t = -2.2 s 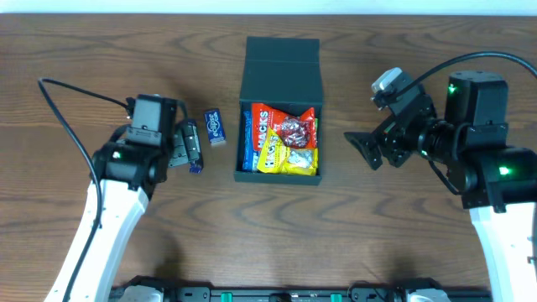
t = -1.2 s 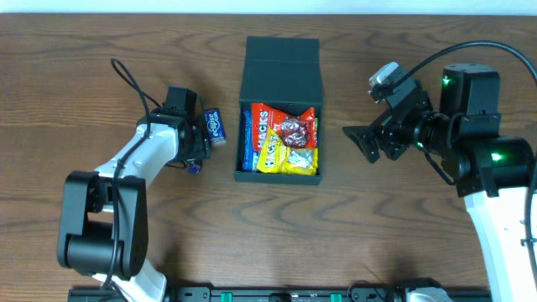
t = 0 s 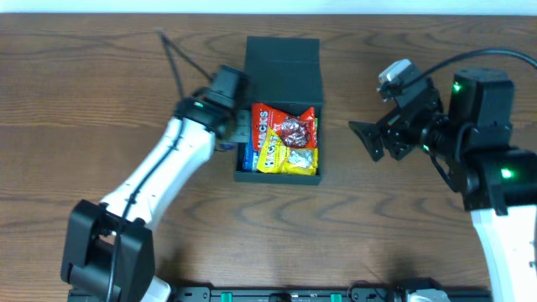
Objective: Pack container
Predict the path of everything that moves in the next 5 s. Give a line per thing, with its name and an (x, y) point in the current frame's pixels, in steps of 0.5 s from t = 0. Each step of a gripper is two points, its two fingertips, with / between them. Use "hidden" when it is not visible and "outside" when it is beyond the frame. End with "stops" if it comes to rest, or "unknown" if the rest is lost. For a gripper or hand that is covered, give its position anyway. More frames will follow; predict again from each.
dark blue chocolate bar: (231, 125) (259, 134) stops
blue Eclipse mint pack: hidden hidden hidden (215, 127) (215, 123) (215, 118) hidden hidden (306, 140) (304, 145) (303, 150)
left gripper: (230, 125)/(243, 130) (250, 133)/(263, 138) (228, 125)/(245, 129) (209, 124)/(232, 126) (210, 122)/(230, 124) (233, 117)/(247, 119) (264, 107)/(275, 115) (259, 80)/(264, 103) (242, 64)/(247, 94) (215, 58)/(223, 88) (196, 49)/(205, 80)
right gripper: (349, 122)/(376, 160) (355, 129)/(382, 170) (355, 132)/(383, 172) (355, 132)/(383, 172) (355, 131)/(383, 172) (355, 130)/(383, 171) (355, 127)/(382, 165) (355, 118)/(379, 150) (337, 120)/(356, 144) (317, 119)/(328, 140) (331, 91)/(340, 118)

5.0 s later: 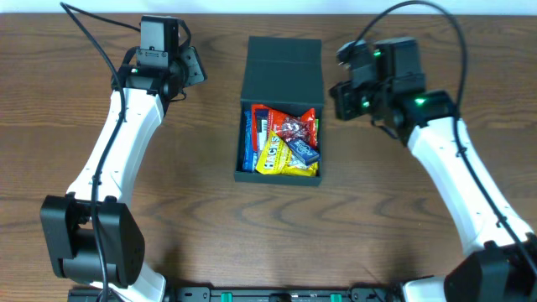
dark green box with hinged lid: (279, 111) (279, 111) (279, 111) (279, 123) (278, 136) (278, 146) (278, 149) (278, 150) (278, 144) stops
left gripper: (196, 49)/(205, 80) (207, 54)/(216, 79) (230, 70)/(237, 81) (226, 79)/(233, 89) (222, 88)/(228, 97) (224, 102)/(230, 110) (249, 134)/(257, 138) (268, 159)/(278, 161) (264, 164)/(274, 159) (241, 187)/(250, 163) (224, 216)/(205, 231)
right gripper: (331, 91)/(340, 118) (338, 85)/(339, 101) (326, 89)/(331, 99) (317, 91)/(327, 102) (309, 94)/(323, 104) (304, 106)/(322, 119) (314, 159)/(332, 182) (320, 197)/(334, 228) (310, 188)/(314, 220) (309, 203)/(325, 239) (313, 215)/(332, 253)

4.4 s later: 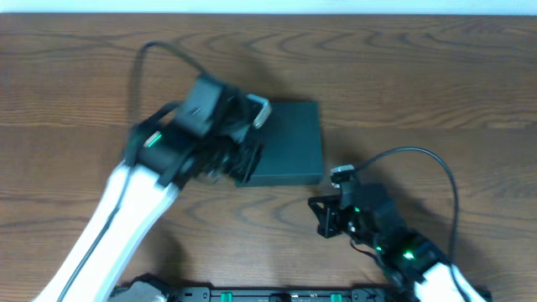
left gripper: (244, 181)/(259, 149) (227, 211)/(214, 217) (211, 232)/(182, 260) (184, 222)/(174, 255) (157, 202)/(170, 241) (164, 193)/(177, 227) (167, 189)/(180, 221) stops
right gripper: (309, 200)/(323, 236) (312, 213)/(330, 250) (315, 224)/(336, 262) (316, 228)/(337, 265) (316, 228)/(337, 265) (316, 228)/(337, 265) (316, 228)/(337, 265) (330, 221)/(346, 261) (340, 215)/(352, 256) (335, 216)/(347, 256) (335, 216)/(347, 256)

